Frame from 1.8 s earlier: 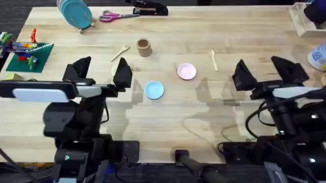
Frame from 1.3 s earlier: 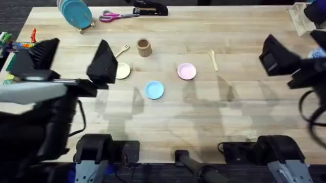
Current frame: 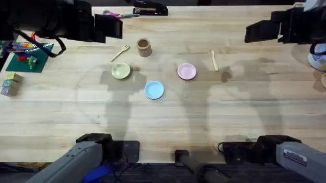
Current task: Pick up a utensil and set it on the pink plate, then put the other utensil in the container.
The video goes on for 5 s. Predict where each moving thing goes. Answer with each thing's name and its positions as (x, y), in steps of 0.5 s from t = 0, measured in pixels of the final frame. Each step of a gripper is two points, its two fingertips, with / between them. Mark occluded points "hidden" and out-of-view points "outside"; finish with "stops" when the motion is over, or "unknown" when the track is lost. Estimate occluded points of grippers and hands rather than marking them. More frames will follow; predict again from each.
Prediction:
wooden fork: (120, 53) (120, 53) (120, 53) (120, 53) (120, 53) (120, 53) (121, 53) (121, 50) (115, 42) (104, 19) (129, 18)
left gripper: (121, 21)/(122, 37) (118, 24)/(117, 37) (118, 31)/(116, 40) (116, 43)/(121, 51) (116, 49)/(126, 56) (118, 51)/(128, 58) (119, 51)/(125, 56) (119, 48)/(121, 50) (115, 40)/(117, 42) (104, 17)/(106, 19) (130, 15)/(131, 18)

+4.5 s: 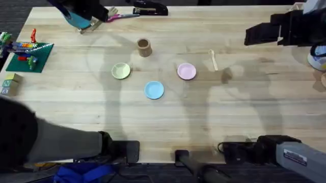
wooden fork: (104, 19) (129, 18) (155, 24) (186, 45) (192, 57) (193, 64) (191, 67) (190, 69) stops
left gripper: (104, 17)/(106, 19) (130, 15)/(131, 18) (155, 21)/(158, 22) (185, 44)/(188, 45) (191, 56)/(194, 58) (192, 63)/(195, 64) (190, 66)/(193, 67) (184, 66)/(198, 70) (178, 63)/(205, 70) (168, 60)/(198, 68) (144, 58)/(176, 71)

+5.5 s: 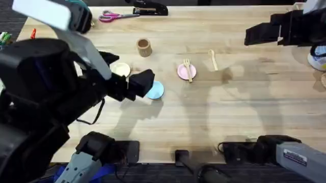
left gripper: (119, 57)/(154, 73) (121, 65)/(153, 82) (120, 66)/(153, 83) (120, 67)/(153, 84) (120, 69)/(153, 86) (120, 69)/(153, 86) (120, 69)/(153, 86) (120, 69)/(153, 86) (115, 68)/(149, 84) stops
right gripper: (245, 43)/(247, 30) (245, 43)/(247, 30) (245, 43)/(247, 30) (244, 39)/(247, 26) (220, 41)/(230, 31) (208, 48)/(223, 41) (203, 58)/(224, 54) (203, 59)/(224, 55) (205, 59)/(223, 56) (213, 59)/(219, 58) (213, 54)/(216, 53)

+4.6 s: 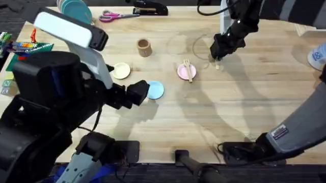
wooden spoon: (216, 59) (214, 53) (206, 20) (191, 3) (182, 1) (170, 1) hidden hidden (137, 4) (137, 15) (139, 28)
right gripper: (214, 58)/(218, 58) (212, 52)/(216, 52) (204, 21)/(208, 20) (191, 1)/(194, 0) outside outside outside outside (136, 5)/(137, 2) (137, 17)/(138, 14) (139, 30)/(140, 27)

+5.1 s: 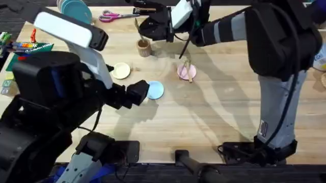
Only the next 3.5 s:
wooden spoon: (140, 31) (141, 37) (141, 42) (141, 45) (141, 47) stops
right gripper: (139, 33)/(140, 29) (140, 40)/(141, 36) (141, 41)/(140, 35) (142, 36)/(138, 24) (144, 30)/(136, 12) (153, 33)/(147, 12) (175, 48)/(179, 30) (196, 63)/(212, 48)

